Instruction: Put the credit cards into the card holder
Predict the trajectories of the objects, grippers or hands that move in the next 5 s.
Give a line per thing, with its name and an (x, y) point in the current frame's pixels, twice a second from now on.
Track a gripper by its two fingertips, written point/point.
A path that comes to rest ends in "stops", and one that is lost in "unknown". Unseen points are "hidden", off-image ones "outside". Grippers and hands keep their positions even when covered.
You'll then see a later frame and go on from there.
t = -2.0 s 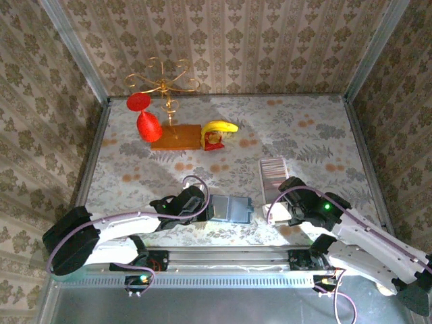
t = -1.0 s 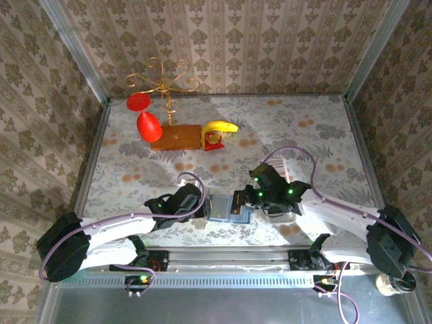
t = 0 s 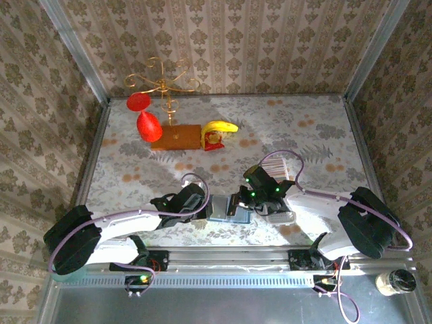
black credit card with gold print: (234, 205) (234, 204) (233, 204) (232, 204) (231, 204) (230, 205) (229, 206) (230, 207) (229, 208) (226, 207) (222, 207)
robot's right gripper: (236, 204)/(236, 204) (235, 203)/(235, 203) (234, 202)/(234, 202) (234, 203)/(234, 203) (234, 204)/(234, 204) (232, 205)/(232, 205) (230, 206)/(230, 206) (230, 208)/(232, 209) (232, 209)/(237, 211) (226, 205)/(230, 206) (228, 209)/(231, 210)

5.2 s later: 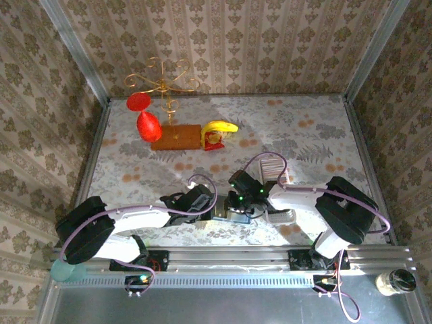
robot's left gripper: (209, 209)/(213, 209) (207, 210)/(212, 210) (207, 210)/(212, 210) (208, 210)/(212, 210) (208, 210)/(211, 210) (207, 210)/(211, 210) (205, 211)/(209, 211) (198, 209)/(202, 208) (184, 206)/(189, 205) (179, 207)/(185, 206) (185, 204)/(194, 203)
robot's right gripper: (227, 209)/(229, 209) (225, 205)/(232, 206) (237, 210)/(246, 212) (235, 209)/(244, 211) (231, 210)/(242, 212) (222, 205)/(233, 209) (217, 203)/(227, 208) (216, 204)/(225, 208) (204, 200)/(213, 204) (191, 191)/(200, 194) (223, 181)/(232, 168)

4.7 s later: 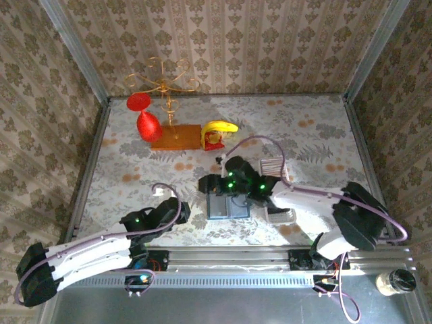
black credit card with gold print: (277, 209) (277, 209) hidden hidden hidden hidden hidden hidden hidden hidden (236, 196)
robot's left gripper: (180, 207)/(186, 205) (190, 204)/(200, 203) (196, 202)/(207, 201) (197, 202)/(207, 202) (198, 203)/(207, 202) (200, 203)/(208, 202) (200, 203)/(208, 203) (202, 201)/(210, 201) (201, 201)/(209, 201) (199, 200)/(206, 200) (202, 203)/(213, 202)
robot's right gripper: (199, 185)/(208, 186) (257, 198)/(259, 178) (282, 216)/(274, 193) (277, 209)/(269, 187) (278, 208)/(271, 191) (278, 205)/(274, 194) (278, 205)/(275, 198) (278, 205)/(277, 201) (276, 206)/(276, 206) (251, 183)/(251, 183) (237, 193)/(237, 193)

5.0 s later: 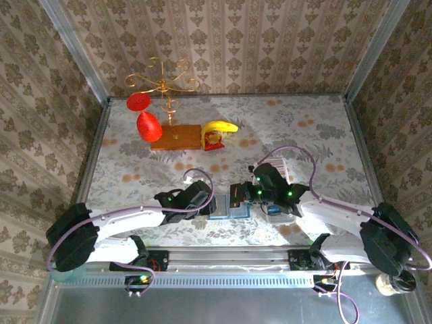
black credit card with gold print: (236, 196) (234, 197) (233, 197) (232, 198) (231, 200) (230, 202) (229, 204) (229, 204) (228, 205) (228, 205) (224, 205)
robot's left gripper: (202, 203)/(213, 202) (203, 204)/(215, 204) (206, 205)/(219, 205) (206, 208)/(216, 208) (207, 208)/(216, 208) stops
robot's right gripper: (237, 193)/(237, 193) (234, 195)/(234, 195) (234, 195)/(234, 195) (233, 196)/(233, 196) (231, 197)/(231, 197) (231, 200)/(231, 200) (230, 202)/(230, 202) (231, 203)/(236, 205) (228, 204)/(232, 205) (232, 206)/(236, 206) (228, 206)/(231, 206)

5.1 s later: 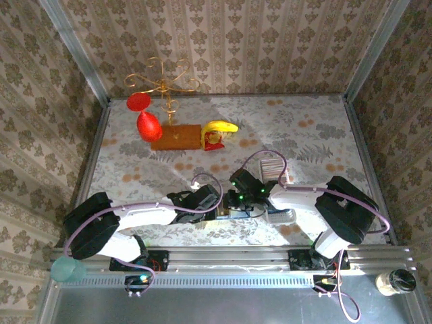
black credit card with gold print: (223, 205) (222, 205) (221, 205) (218, 205) (215, 205) stops
robot's left gripper: (210, 210)/(214, 210) (209, 210)/(214, 210) (206, 209)/(213, 208) (204, 209)/(209, 208) (199, 209)/(206, 208) (197, 211)/(206, 209) (199, 210)/(208, 209) (203, 208)/(212, 206) (205, 207)/(213, 204) (211, 204)/(218, 202) (207, 207)/(210, 206)

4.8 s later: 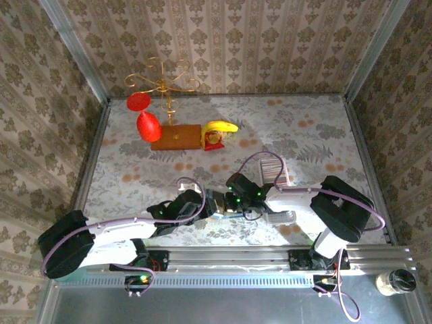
blue card holder: (225, 205) (220, 205) (215, 207) stops
black credit card with gold print: (217, 202) (211, 203) (207, 205) hidden hidden hidden hidden hidden hidden hidden hidden
robot's left gripper: (209, 205)/(215, 203) (203, 205)/(204, 205) (199, 206)/(200, 206) (199, 206)/(200, 206) (198, 206)/(199, 206) (198, 206)/(199, 206) (198, 206)/(199, 206) (198, 206)/(199, 206) (198, 206)/(199, 206) (198, 206)/(199, 206) (205, 204)/(214, 204)
robot's right gripper: (227, 206)/(227, 206) (233, 198)/(239, 198) (233, 198)/(244, 199) (229, 203)/(241, 203) (234, 202)/(240, 202) (234, 203)/(243, 204) (226, 205)/(238, 204) (232, 205)/(238, 204) (234, 204)/(237, 204) (237, 206)/(237, 206) (240, 209)/(240, 209)

